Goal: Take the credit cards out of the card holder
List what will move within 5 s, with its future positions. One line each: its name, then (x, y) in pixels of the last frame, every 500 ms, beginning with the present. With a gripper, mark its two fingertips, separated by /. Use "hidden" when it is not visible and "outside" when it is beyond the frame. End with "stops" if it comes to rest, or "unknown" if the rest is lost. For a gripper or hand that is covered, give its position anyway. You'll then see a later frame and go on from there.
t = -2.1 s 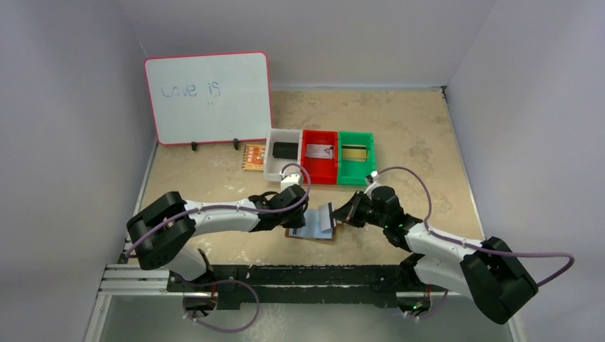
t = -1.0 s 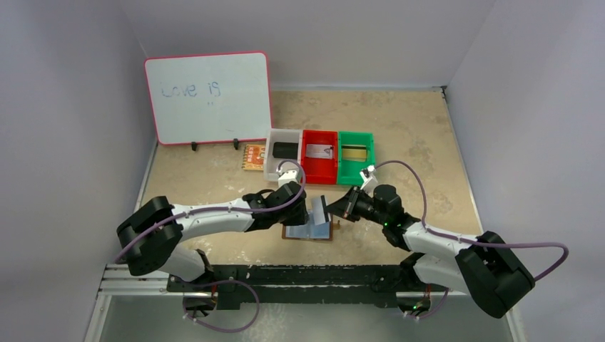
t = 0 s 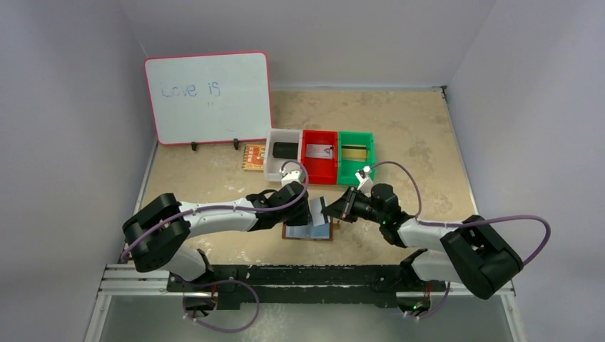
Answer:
silver card with black stripe: (319, 212) (321, 212) (328, 162) hidden hidden hidden hidden hidden hidden hidden (320, 151)
robot's left gripper: (306, 219)/(312, 219) (304, 217)/(310, 217) (276, 206)/(292, 204) (254, 197)/(273, 192) (247, 197)/(267, 192) (246, 197)/(266, 191) (246, 197)/(266, 191) (245, 198)/(266, 192) (245, 200)/(265, 194) (246, 201)/(266, 195) (238, 198)/(258, 192)
robot's right gripper: (321, 210)/(321, 210) (324, 211)/(324, 211) (330, 163)/(330, 163) (322, 150)/(322, 150) (321, 150)/(321, 150) (319, 147)/(319, 147) (319, 146)/(319, 144) (320, 152)/(320, 146) (320, 155)/(321, 147) (318, 148)/(320, 139) (319, 137)/(330, 133)

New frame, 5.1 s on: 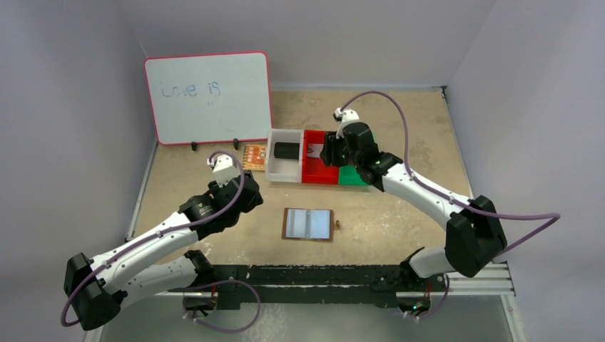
robot's left gripper: (236, 197)/(257, 191) (233, 197)/(253, 189) (233, 197)/(253, 189) (233, 197)/(252, 189) (233, 198)/(253, 190) (229, 197)/(248, 188) (222, 196)/(240, 186) (221, 197)/(240, 187) (253, 201)/(270, 193) (289, 214)/(302, 207) (291, 217)/(296, 213)
robot's right gripper: (320, 155)/(332, 152) (295, 208)/(311, 207) (291, 215)/(308, 213) (292, 219)/(308, 217) (292, 218)/(304, 217) (290, 218)/(307, 216) (292, 221)/(308, 220) (293, 221)/(300, 221) (298, 222)/(301, 222) stops

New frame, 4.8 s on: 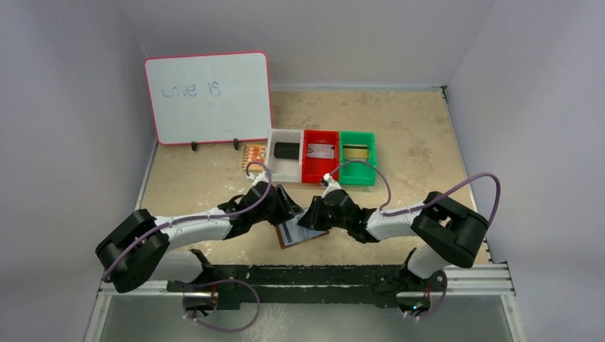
robot's left gripper: (294, 215)/(302, 210) (291, 219)/(292, 218) (295, 218)/(296, 218) (311, 219)/(312, 219) (298, 208)/(299, 207) (278, 221)/(282, 219) (283, 228)/(288, 227) (280, 232)/(285, 230) stops
robot's right gripper: (298, 222)/(301, 222) (298, 222)/(301, 223) (294, 220)/(301, 220) (307, 206)/(318, 208) (311, 216)/(319, 217) (295, 223)/(300, 223) (294, 227)/(297, 227) (294, 227)/(297, 227) stops

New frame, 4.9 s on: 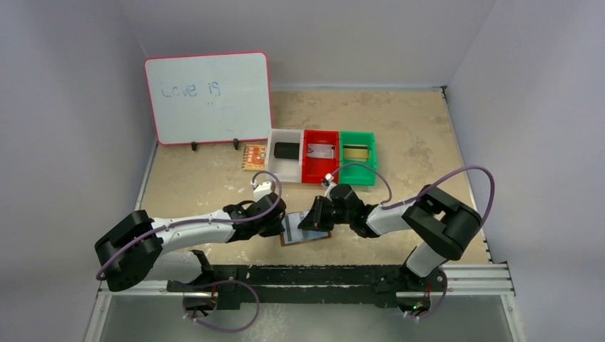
silver card with black stripe: (294, 228) (295, 227) (296, 226) (296, 226) (297, 226) (299, 225) (299, 225) (302, 224) (303, 224) (304, 223) (311, 219)
robot's left gripper: (282, 228)/(283, 228) (281, 227)/(282, 227) (276, 225)/(279, 225) (288, 218)/(291, 218) (286, 224)/(287, 224) (286, 224)/(287, 224) (287, 223)/(288, 223) (284, 223)/(286, 223) (273, 220)/(279, 219) (278, 215)/(286, 213) (289, 224)/(292, 223)
robot's right gripper: (298, 226)/(300, 227) (301, 225)/(301, 225) (302, 225)/(302, 225) (301, 226)/(301, 226) (303, 225)/(303, 225) (307, 224)/(307, 224) (304, 224)/(304, 224) (308, 222)/(308, 222) (306, 222)/(306, 222) (308, 222)/(308, 222) (315, 218)/(315, 218)

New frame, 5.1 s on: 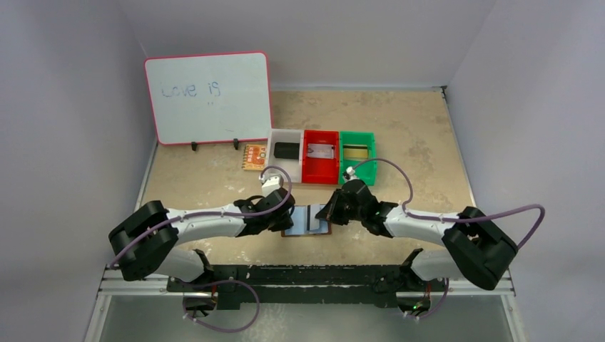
brown card holder: (306, 220) (302, 220) (302, 220) (298, 220) (292, 221) stops
silver card with black stripe: (314, 217) (319, 219) (318, 219) (317, 215) (314, 209) (311, 202) (320, 165) hidden hidden hidden hidden
robot's left gripper: (288, 223)/(291, 222) (281, 223)/(287, 222) (292, 223)/(297, 223) (285, 222)/(291, 221) (284, 200)/(295, 198) (282, 187)/(292, 184) (247, 185)/(265, 181) (215, 182)/(239, 176) (203, 181)/(228, 173) stops
robot's right gripper: (317, 215)/(317, 215) (322, 217)/(322, 217) (320, 217)/(320, 217) (321, 213)/(321, 213) (318, 208)/(318, 208) (314, 206)/(314, 206) (326, 164)/(326, 164) (319, 155)/(319, 155) (321, 145)/(321, 145) stops

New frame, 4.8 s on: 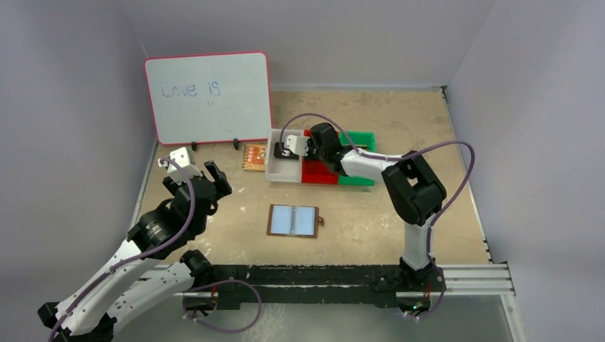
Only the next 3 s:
robot's left gripper: (198, 182)/(223, 173) (198, 182)/(223, 173) (198, 182)/(223, 173) (199, 182)/(224, 173) (199, 182)/(225, 173) (200, 182)/(226, 173) (190, 174)/(215, 160)
robot's right gripper: (319, 144)/(319, 144) (319, 147)/(320, 144) (320, 152)/(321, 144) (319, 154)/(321, 141) (316, 134)/(326, 118) (343, 129)/(373, 123) (374, 141)/(406, 144)

